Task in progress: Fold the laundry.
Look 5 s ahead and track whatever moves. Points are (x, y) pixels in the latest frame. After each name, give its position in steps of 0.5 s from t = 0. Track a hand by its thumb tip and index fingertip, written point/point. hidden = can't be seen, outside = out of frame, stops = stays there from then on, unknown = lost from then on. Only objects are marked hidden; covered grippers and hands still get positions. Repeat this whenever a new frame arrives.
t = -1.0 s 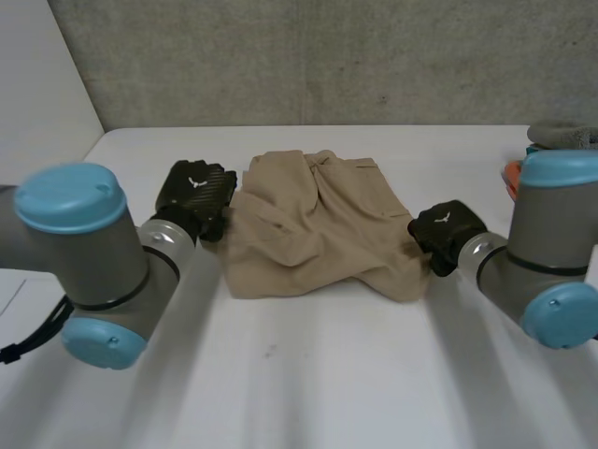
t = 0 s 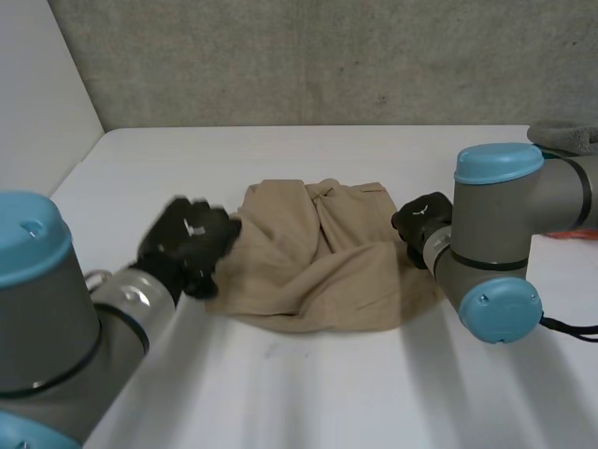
khaki shorts: (320, 260) (322, 258) (323, 256) (323, 252) (318, 241) (313, 230) (312, 220) (319, 221) (320, 220) (319, 218) (314, 214)
left robot hand: (214, 288)/(235, 241) (214, 265)/(232, 224) (213, 241)/(228, 207) (211, 224)/(223, 195) (203, 228)/(215, 201) (195, 233)/(206, 207) (198, 234)/(210, 204) (201, 257)/(218, 212) (216, 271)/(238, 226) (223, 258)/(240, 231) (211, 224)/(222, 198)
right robot hand: (415, 260)/(400, 235) (430, 259)/(414, 233) (445, 258)/(427, 231) (453, 257)/(434, 229) (433, 256)/(414, 230) (414, 256)/(394, 231) (409, 253)/(393, 230) (444, 270)/(426, 239) (431, 292)/(411, 250) (415, 270)/(399, 234) (427, 230)/(412, 201)

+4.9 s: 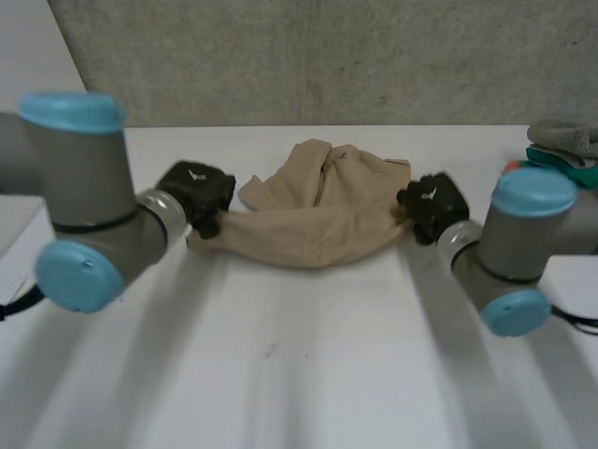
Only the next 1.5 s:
khaki shorts: (313, 209) (317, 237) (284, 85) (307, 175)
left robot hand: (216, 231)/(227, 207) (191, 194)/(204, 163) outside (196, 252)/(206, 227)
right robot hand: (420, 237)/(404, 208) (457, 203)/(444, 176) outside (418, 260)/(400, 231)

